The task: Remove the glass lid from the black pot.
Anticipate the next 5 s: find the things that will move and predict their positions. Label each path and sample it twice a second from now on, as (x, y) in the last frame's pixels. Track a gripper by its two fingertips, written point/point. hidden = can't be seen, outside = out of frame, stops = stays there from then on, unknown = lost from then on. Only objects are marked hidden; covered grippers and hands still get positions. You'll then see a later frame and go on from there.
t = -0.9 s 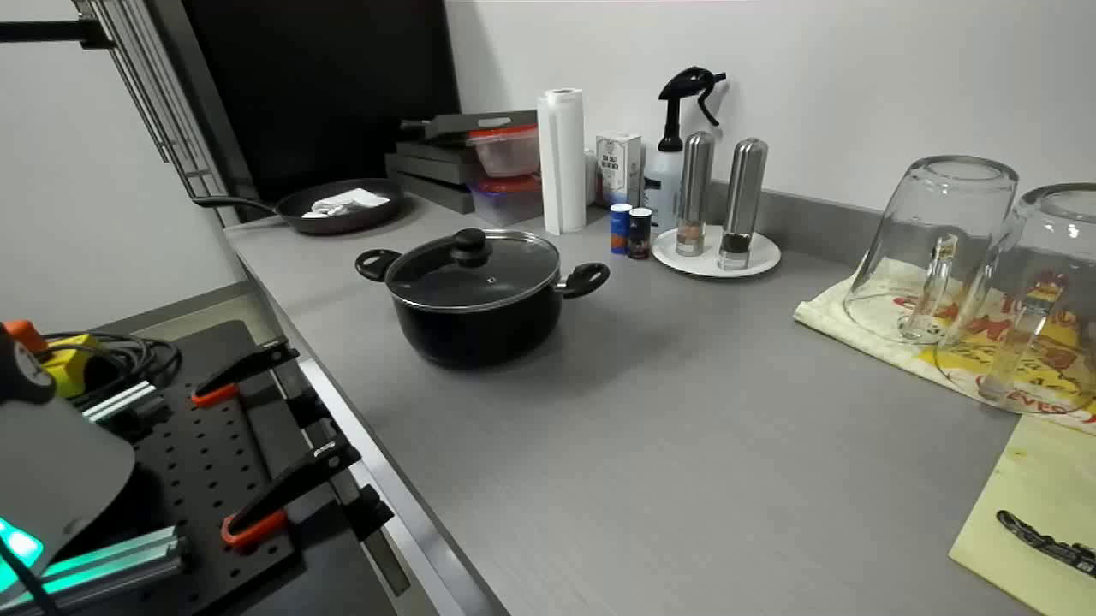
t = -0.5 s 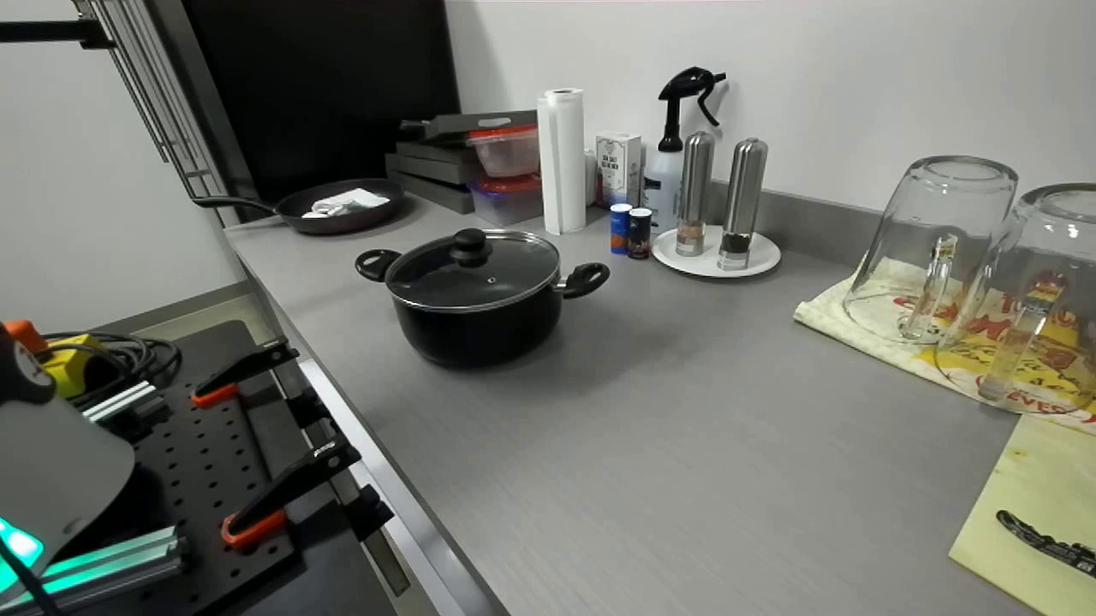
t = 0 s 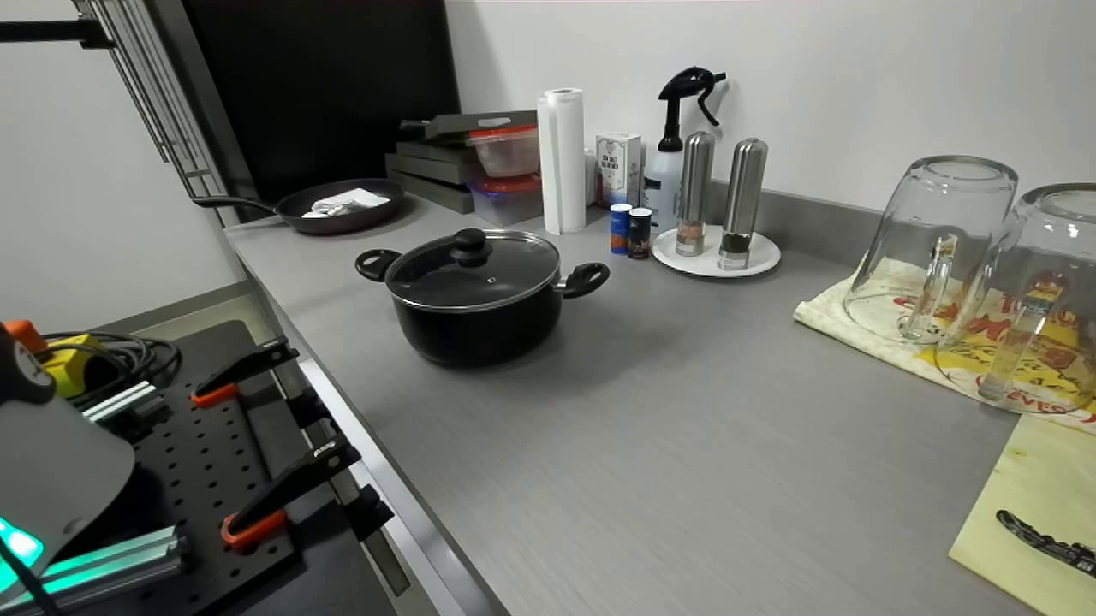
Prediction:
glass lid with black knob: (473, 269) (473, 269) (473, 269) (473, 269) (473, 269) (473, 269) (473, 269) (473, 269) (473, 269) (480, 249) (493, 241)
gripper: outside outside (465, 98)/(400, 92) (501, 170)/(445, 161) (509, 215)/(457, 204) (501, 233)/(451, 221) (492, 243)/(443, 231) (487, 252)/(446, 240) (482, 250)/(456, 243) (487, 233)/(460, 228) (497, 211)/(469, 206)

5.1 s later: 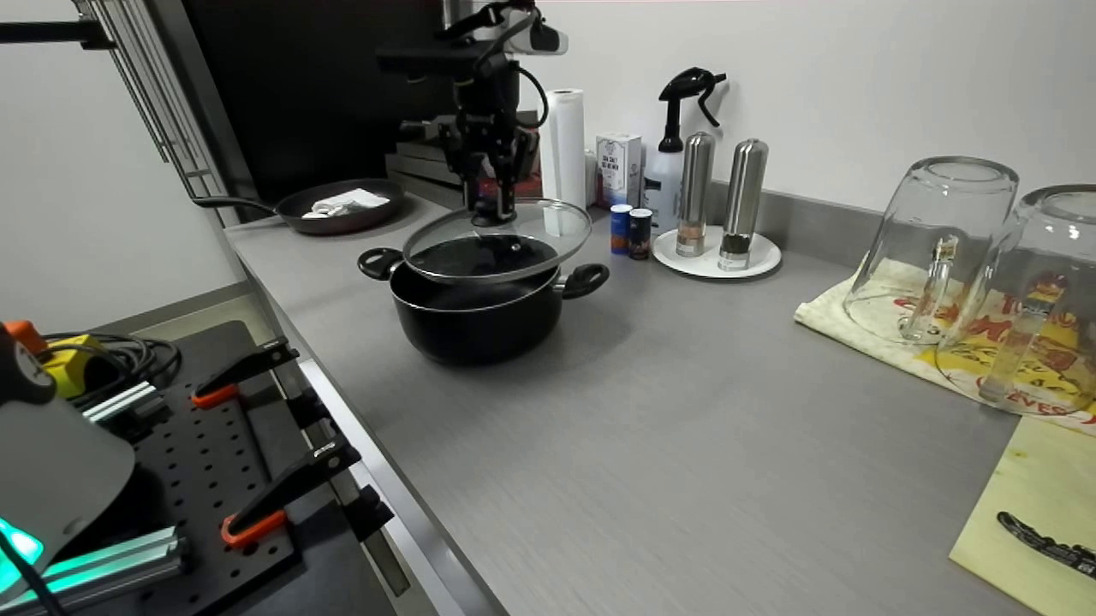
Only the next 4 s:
glass lid with black knob: (497, 240) (554, 275) (593, 324) (607, 360) (612, 392) (618, 424) stops
gripper: (505, 216)/(477, 210) (562, 250)/(533, 237) (600, 299)/(576, 275) (612, 357)/(593, 329) (619, 398)/(603, 371) (613, 408)/(599, 382) (620, 407)/(601, 374) (631, 405)/(603, 356) (641, 378)/(612, 332)

